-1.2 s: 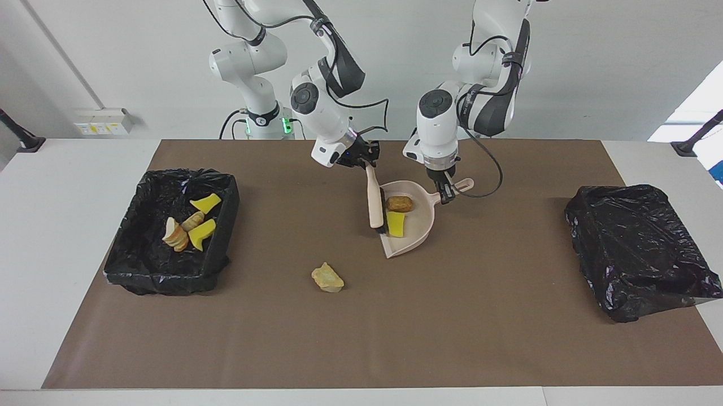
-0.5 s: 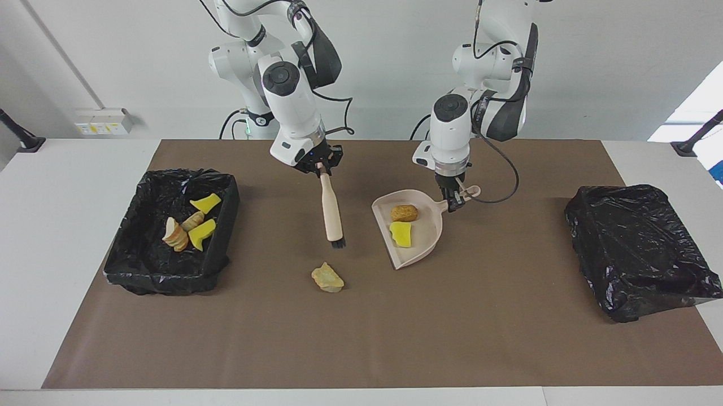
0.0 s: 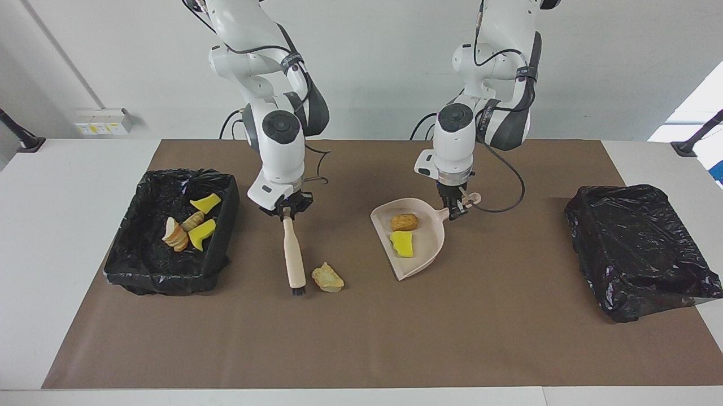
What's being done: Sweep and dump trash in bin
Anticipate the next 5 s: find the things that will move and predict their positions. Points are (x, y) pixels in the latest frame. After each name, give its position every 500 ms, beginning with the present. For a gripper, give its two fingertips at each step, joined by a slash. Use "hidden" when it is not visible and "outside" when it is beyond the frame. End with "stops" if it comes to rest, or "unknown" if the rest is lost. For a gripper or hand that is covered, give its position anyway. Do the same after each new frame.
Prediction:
wooden-handled brush: (293, 254) (349, 245) (372, 230) (363, 220) (357, 206) (376, 185) (386, 175) (389, 174) (388, 173) stops
beige dustpan: (411, 233) (412, 240) (416, 239) (426, 237) (474, 235) (564, 225) (639, 221) (684, 223) (694, 212) (687, 208) (635, 237)
brown bread roll: (403, 222) (403, 228) (411, 224) (425, 219) (474, 216) (556, 206) (628, 200) (658, 203) (612, 202) (601, 202) (601, 202)
yellow sponge piece: (401, 244) (404, 250) (419, 245) (438, 242) (489, 239) (580, 228) (659, 223) (698, 226) (668, 229) (653, 237) hidden
croissant piece: (328, 277) (372, 264) (400, 249) (418, 240) (466, 236) (554, 226) (629, 223) (661, 227) (625, 226) (621, 226) hidden
robot's left gripper: (448, 210)/(453, 218) (447, 214)/(453, 222) (447, 214)/(453, 222) (459, 217)/(464, 226) (508, 215)/(512, 224) (599, 203)/(608, 211) (701, 186)/(712, 194) outside outside outside (707, 209)/(715, 220)
robot's right gripper: (283, 219)/(292, 218) (331, 220)/(339, 218) (369, 197)/(376, 193) (337, 193)/(345, 189) (344, 176)/(353, 175) (367, 151)/(375, 150) (380, 149)/(387, 149) (380, 149)/(387, 149) (378, 149)/(392, 148) (361, 144)/(390, 142) (325, 150)/(358, 143)

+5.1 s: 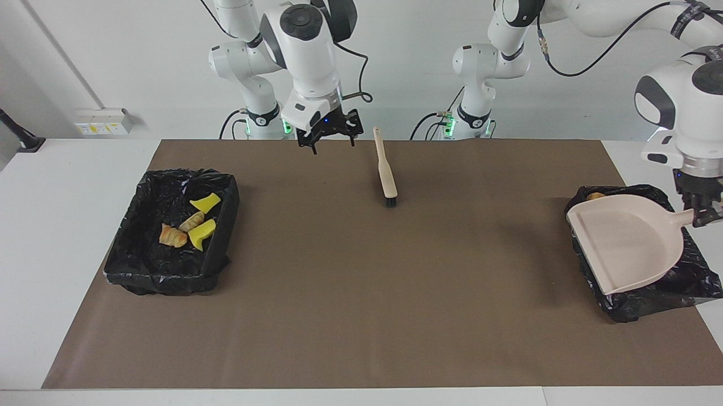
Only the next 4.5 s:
beige dustpan: (628, 240) (526, 280) (456, 287) (412, 284) (398, 285) stops
robot's left gripper: (693, 213)/(701, 223) (562, 237)/(573, 246) (461, 239)/(473, 242) (405, 234)/(416, 235) (389, 245)/(400, 246) (392, 244)/(425, 245) (475, 217)/(514, 219) (555, 149)/(598, 155) (566, 128)/(607, 133) (569, 128)/(610, 133)
robot's right gripper: (316, 152)/(350, 145) (256, 161)/(294, 155) (210, 166)/(249, 164) (162, 162)/(201, 164) (174, 153)/(214, 156) stops

